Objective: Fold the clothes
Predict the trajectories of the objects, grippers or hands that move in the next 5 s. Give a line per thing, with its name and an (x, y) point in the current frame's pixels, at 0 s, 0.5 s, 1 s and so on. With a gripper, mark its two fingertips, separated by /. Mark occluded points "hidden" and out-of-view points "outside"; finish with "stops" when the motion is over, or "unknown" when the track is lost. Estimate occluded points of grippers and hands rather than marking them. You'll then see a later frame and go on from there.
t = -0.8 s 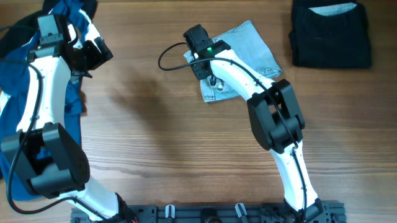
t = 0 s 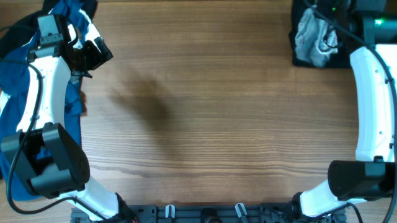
light blue denim shorts: (316, 36) (325, 39) (328, 39) (326, 36) stops
robot's right gripper: outside (358, 21)/(358, 26) (353, 6)/(352, 10) outside (301, 37)/(327, 44) (303, 14)/(334, 19) (303, 16)/(335, 22) (285, 90)/(319, 86) (276, 117)/(307, 112) stops

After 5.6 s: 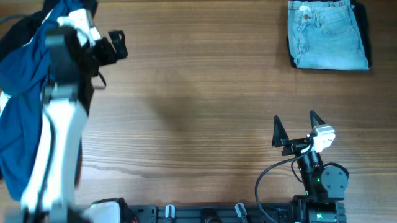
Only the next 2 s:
robot's left gripper: (90, 41)/(121, 35) (93, 110)/(126, 110) (92, 114)/(126, 113) (97, 119)/(128, 117) (97, 119)/(128, 117)

